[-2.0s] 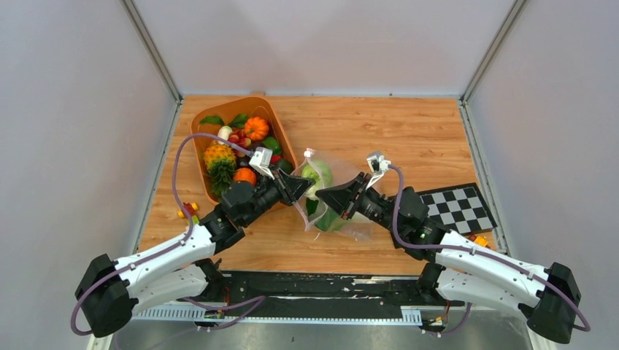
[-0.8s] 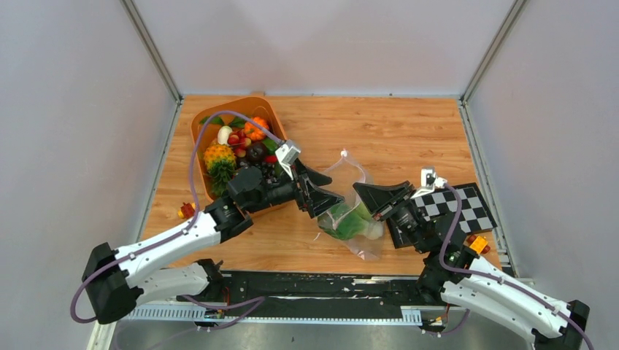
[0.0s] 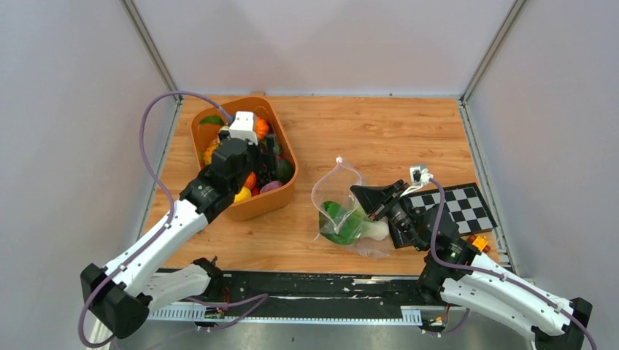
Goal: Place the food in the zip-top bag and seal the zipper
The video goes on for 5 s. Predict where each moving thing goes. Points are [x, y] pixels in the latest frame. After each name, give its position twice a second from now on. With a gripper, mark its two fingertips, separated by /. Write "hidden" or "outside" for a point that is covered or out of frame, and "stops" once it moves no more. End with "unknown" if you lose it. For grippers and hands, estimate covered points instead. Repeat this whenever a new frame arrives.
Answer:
small orange pumpkin: [256, 129] [256, 129] [256, 129] [256, 130] [253, 128] [263, 150] [289, 176] [312, 193] [324, 200] [337, 205] [349, 217]
robot's left gripper: [247, 145]/[276, 148] [242, 128]/[268, 126] [244, 126]/[268, 124] [244, 129]/[265, 127] [240, 125]/[263, 124] [256, 147]/[275, 148] [285, 169]/[297, 181] [313, 185]/[321, 201] [321, 191]/[331, 207] [331, 191]/[344, 205] [328, 187]/[343, 204]
robot's right gripper: [352, 187]/[353, 186] [350, 188]/[351, 188] [350, 188]/[351, 188] [350, 189]/[351, 189] [353, 189]/[353, 189] [349, 190]/[349, 190] [345, 191]/[346, 191] stops

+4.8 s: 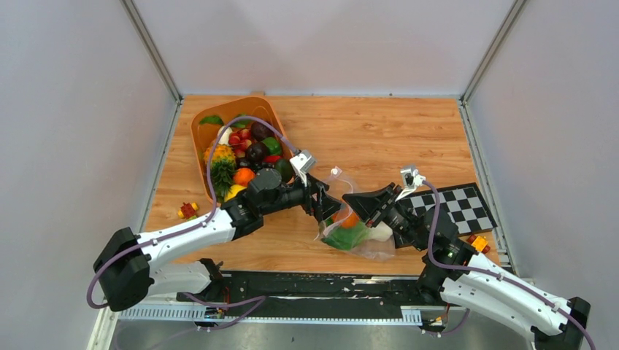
dark green avocado: [284, 170] hidden [284, 170] [284, 170] [284, 170] [284, 170] [280, 172] [272, 165] [270, 165] [301, 180] [318, 197]
robot's left gripper: [330, 188]/[345, 204] [315, 181]/[331, 200] [273, 168]/[300, 177] [256, 158]/[283, 161] [267, 164]/[287, 167] [274, 164]/[289, 167] [271, 167]/[281, 169] [262, 162]/[272, 164] [258, 163]/[268, 165] [288, 175]/[293, 180] [307, 191]/[311, 199]

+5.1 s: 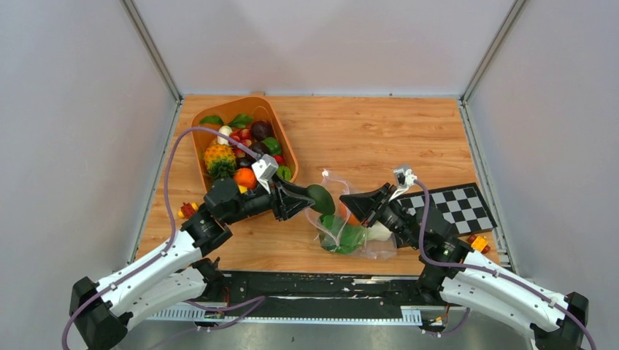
dark green avocado: [320, 200] [327, 200] [334, 193] [336, 197] [337, 198] [337, 201] stops
dark purple round fruit: [257, 151] [257, 151] [257, 151] [257, 151] [257, 151] [257, 151] hidden hidden hidden [267, 159] [299, 181]
robot's left gripper: [309, 192]/[314, 199] [317, 189]/[323, 195] [327, 186]/[336, 193] [329, 181]/[341, 190] [325, 177]/[345, 193] [290, 166]/[316, 180] [243, 139]/[272, 141] [245, 149]/[270, 150] [253, 153]/[267, 154] [251, 155]/[266, 157] [305, 187]/[312, 199]

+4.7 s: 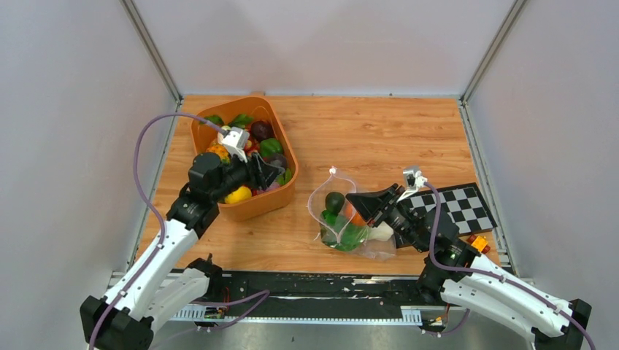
clear zip-top bag: [349, 218] [349, 218] [350, 219] [349, 220] [352, 220] [352, 220] [351, 218] [341, 208] [338, 208] [335, 207] [333, 207]
green and white leafy cabbage: [355, 231] [355, 231] [354, 233] [353, 236] [355, 235] [356, 234] [353, 232] [340, 225] [336, 224] [332, 223] [329, 221]
dark purple round fruit: [277, 163] [315, 194] [327, 198] [334, 199] [343, 199] [347, 197] [350, 197] [353, 194] [349, 194] [346, 193] [343, 192]
robot's left gripper: [271, 164]/[283, 169] [311, 190]/[318, 203] [320, 194]/[330, 203] [334, 196]/[343, 205] [340, 196]/[354, 208] [324, 184]/[340, 202] [308, 198]/[321, 209] [318, 183]/[318, 183] [325, 177]/[325, 177] [293, 164]/[318, 178] [270, 160]/[296, 172]
robot's right gripper: [347, 194]/[348, 194] [347, 195]/[348, 195] [343, 200]/[343, 200] [338, 205]/[338, 205] [344, 203]/[344, 202] [351, 197]/[351, 197] [353, 196]/[353, 196] [350, 200]/[350, 200] [360, 195]/[361, 195] [355, 189]/[355, 188] [353, 189]/[354, 189]

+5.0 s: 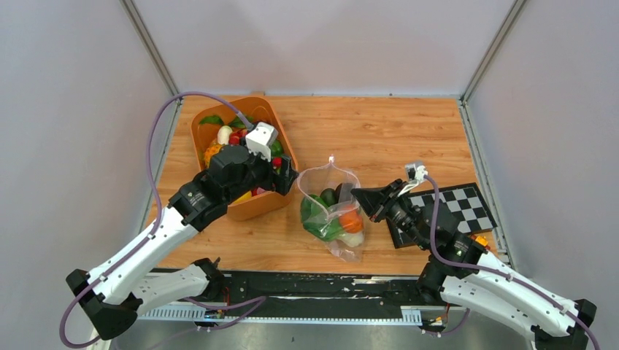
robot's left gripper: [272, 160]/[297, 173] [261, 156]/[287, 167] [237, 134]/[263, 136] [230, 122]/[255, 129] [231, 145]/[249, 151] [236, 146]/[236, 146] [240, 134]/[240, 134] [240, 146]/[247, 148] [227, 130]/[252, 136] [232, 132]/[247, 133] [241, 134]/[241, 134]

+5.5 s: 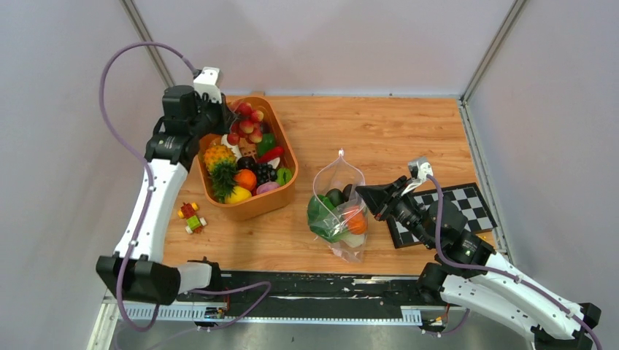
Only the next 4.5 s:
clear zip-top bag: [339, 206] [339, 207] [339, 208] [339, 209] [338, 209] [338, 210] [340, 211] [343, 212] stops
green and white leafy cabbage: [335, 221] [335, 221] [335, 221] [336, 221] [334, 221] [333, 221] [337, 225] [341, 230] [350, 236] [346, 233]
small orange pumpkin: [355, 221] [355, 221] [355, 221] [357, 221] [356, 221] [355, 221] [359, 221] [364, 220] [370, 216] [368, 216]
bunch of red lychees: [246, 124] [274, 138] [308, 158] [326, 173] [328, 175] [336, 176] [334, 184] [330, 192] [338, 206] [338, 208]
robot's left gripper: [234, 116]/[234, 116] [259, 120]/[259, 120] [287, 143]/[287, 143] [307, 161]/[307, 161] [316, 164]/[316, 164] [324, 161]/[324, 161] [318, 179]/[318, 179] [314, 190]/[314, 190] [324, 208]/[324, 208] [325, 207]/[325, 207]

